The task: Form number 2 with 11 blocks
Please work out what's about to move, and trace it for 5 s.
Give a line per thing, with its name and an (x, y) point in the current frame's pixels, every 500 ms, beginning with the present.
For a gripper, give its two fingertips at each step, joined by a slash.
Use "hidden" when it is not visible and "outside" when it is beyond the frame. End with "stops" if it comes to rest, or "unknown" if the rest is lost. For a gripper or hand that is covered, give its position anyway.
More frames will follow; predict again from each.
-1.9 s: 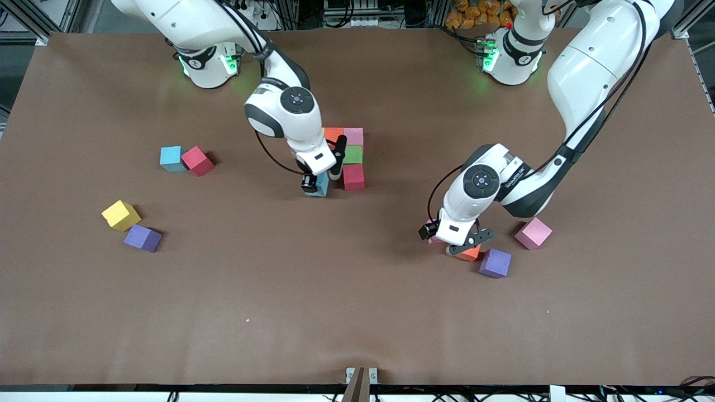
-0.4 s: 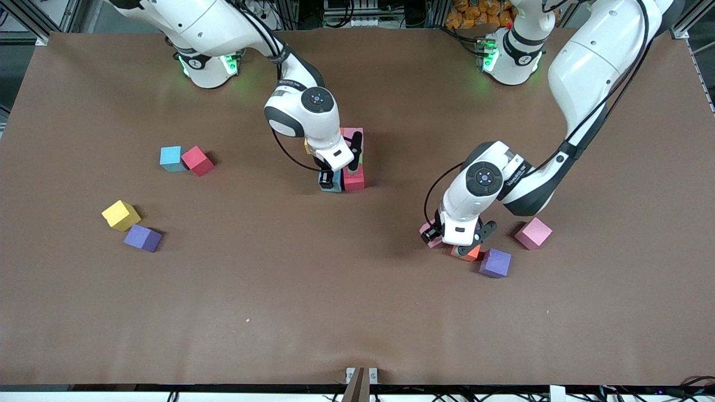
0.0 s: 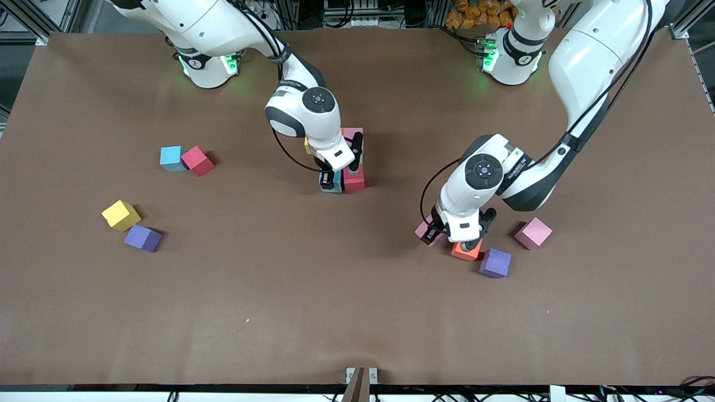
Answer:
pink block: (428, 231) (424, 229) (427, 228) (426, 225) (424, 222) (417, 219) (408, 215) (392, 209) (362, 201) (335, 193) (324, 185)
robot's left gripper: (427, 238)/(437, 223) (423, 236)/(428, 218) (430, 237)/(432, 217) (434, 236)/(434, 216) (427, 231)/(425, 211) (420, 228)/(417, 208) (412, 225)/(409, 205) (398, 219)/(393, 199) (365, 208)/(361, 189) (337, 200)/(334, 181) (320, 187)/(318, 169)
robot's right gripper: (330, 187)/(332, 173) (331, 189)/(333, 175) (331, 189)/(334, 175) (331, 194)/(336, 170) (332, 193)/(336, 168) (329, 190)/(334, 165) (323, 183)/(329, 158) (244, 191)/(266, 167) (160, 210)/(190, 188) (124, 232)/(149, 206) (132, 240)/(152, 214)

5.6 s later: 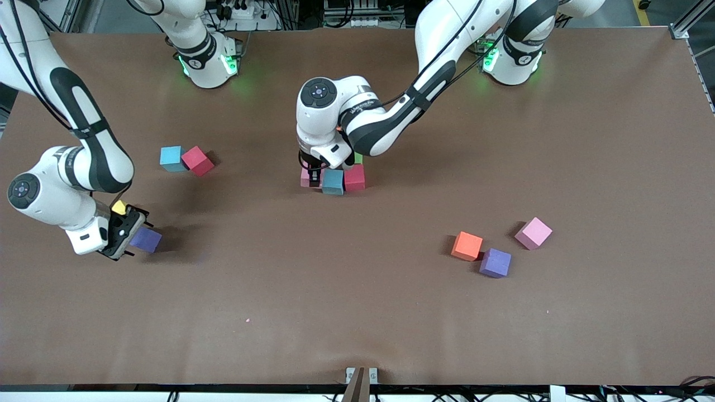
purple block: (143, 238) (143, 238) (146, 238) (151, 238) (178, 239) (199, 238) (217, 234) (224, 226) (231, 222) (260, 217) (280, 212)
robot's left gripper: (313, 183)/(312, 165) (310, 183)/(310, 166) (309, 183)/(309, 165) (309, 183)/(309, 166) (310, 184)/(310, 167) (312, 185)/(313, 169) (312, 188)/(312, 165) (307, 187)/(308, 162) (326, 201)/(324, 173) (398, 243)/(394, 212) (439, 247)/(444, 217)
robot's right gripper: (131, 253)/(149, 226) (135, 253)/(151, 227) (141, 246)/(152, 231) (142, 247)/(154, 231) (171, 246)/(185, 232) (199, 244)/(216, 233) (212, 240)/(229, 230) (217, 228)/(234, 221) (218, 223)/(236, 220) (255, 219)/(273, 215) (288, 217)/(306, 215)

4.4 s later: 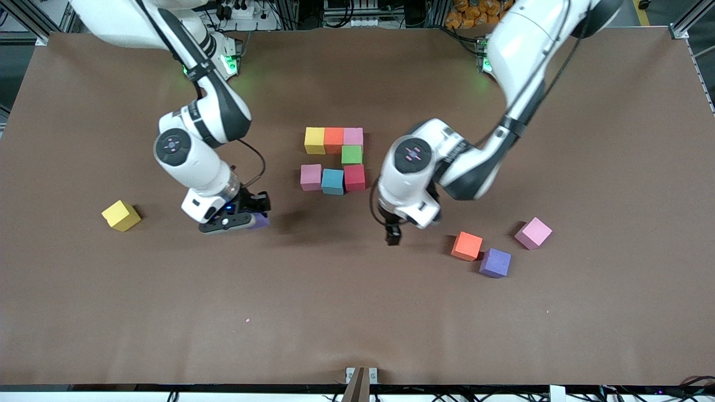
purple block: (256, 218) (276, 213) (296, 209) (310, 205) (311, 202) stops
robot's left gripper: (385, 237)/(380, 207) (432, 248)/(435, 217) (464, 249)/(475, 221) (470, 253)/(479, 225) (470, 260)/(475, 231) (468, 257)/(474, 228) stops
robot's right gripper: (245, 219)/(263, 215) (284, 217)/(302, 215) (294, 215)/(311, 214) (302, 206)/(319, 205) (300, 204)/(316, 203) (302, 203)/(319, 202) (303, 202)/(320, 201) (302, 202)/(320, 201) (285, 202)/(315, 201) (229, 197)/(264, 195) (154, 205)/(188, 194)

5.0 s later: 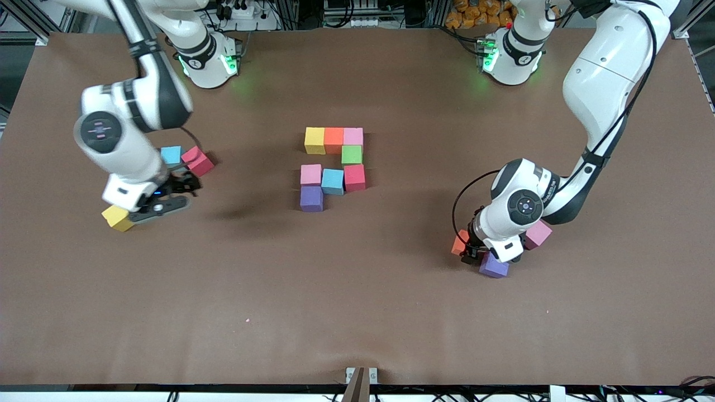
yellow block: (121, 216) (121, 216) (121, 216) (121, 216) (121, 216) (132, 219) (143, 223) (191, 218) (253, 211) (292, 212) (312, 223)
orange block: (466, 245) (466, 245) (466, 245) (466, 245) (466, 245) (466, 245) (466, 245) (468, 245) (471, 245) (480, 245) (495, 249)
purple block: (495, 264) (495, 264) (495, 264) (495, 264) (495, 264) (495, 264) (495, 264) (495, 264) (495, 264) (498, 264) (510, 268)
robot's left gripper: (463, 255)/(470, 228) (463, 255)/(470, 228) (464, 256)/(471, 228) (464, 256)/(471, 228) (465, 257)/(472, 229) (468, 259)/(474, 231) (466, 258)/(472, 230) (465, 256)/(470, 232) (471, 256)/(474, 239) (479, 256)/(482, 238) (497, 261)/(498, 243)
robot's right gripper: (157, 205)/(192, 194) (102, 219)/(133, 200) (104, 216)/(128, 196) (104, 225)/(127, 203) (104, 223)/(127, 202) (113, 222)/(128, 209) (124, 225)/(138, 213) (178, 220)/(196, 212) (245, 206)/(264, 203) (288, 208)/(307, 208) (302, 220)/(320, 220)

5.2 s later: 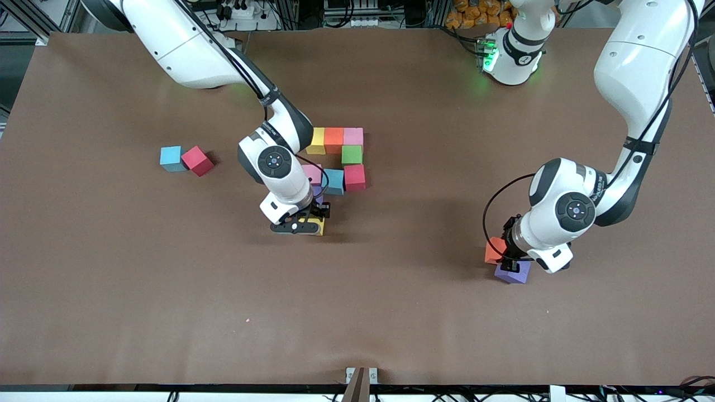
orange block: (498, 250) (494, 251) (496, 253) (484, 251) (455, 242) (424, 232) (404, 228) (383, 229) (362, 226) (352, 224) (345, 223)
robot's left gripper: (500, 262)/(501, 244) (495, 262)/(496, 244) (497, 264)/(501, 247) (483, 261)/(488, 244) (458, 255)/(460, 237) (423, 241)/(424, 223) (402, 239)/(403, 221) (385, 238)/(385, 221) (361, 233)/(361, 217) (349, 231)/(350, 215) (344, 232)/(345, 216)
robot's right gripper: (303, 219)/(320, 219) (307, 216)/(325, 216) (306, 217)/(323, 216) (305, 217)/(323, 216) (304, 216)/(321, 216) (303, 216)/(321, 216) (297, 217)/(326, 216) (269, 208)/(304, 207) (179, 175)/(219, 175) (87, 139)/(131, 136) (51, 129)/(96, 127)

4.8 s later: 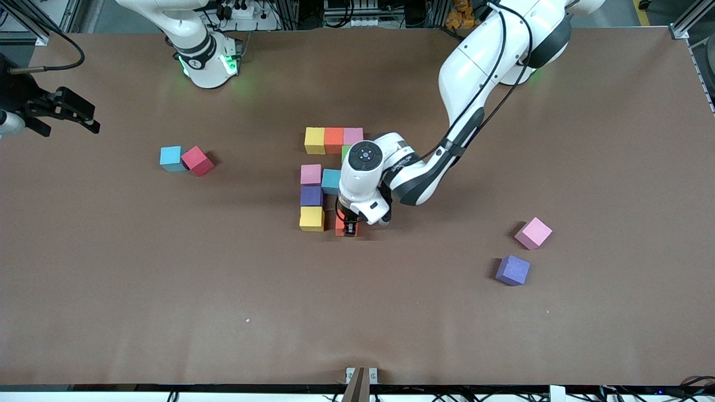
robot's left gripper: (347, 232)/(347, 216) (341, 231)/(341, 215) (339, 230)/(339, 215) (335, 228)/(335, 213) (335, 230)/(336, 211) (333, 232)/(334, 206) (326, 229)/(328, 203) (328, 229)/(330, 202) (363, 248)/(360, 218) (418, 272)/(418, 240) (470, 272)/(476, 241)
robot's right gripper: (53, 133)/(98, 130) (52, 133)/(97, 130) (57, 136)/(101, 133) (45, 146)/(88, 145) (44, 149)/(87, 150) (51, 133)/(93, 135) (70, 130)/(113, 133) (66, 147)/(110, 150) (65, 153)/(109, 157) (65, 155)/(110, 156) (50, 143)/(98, 144)

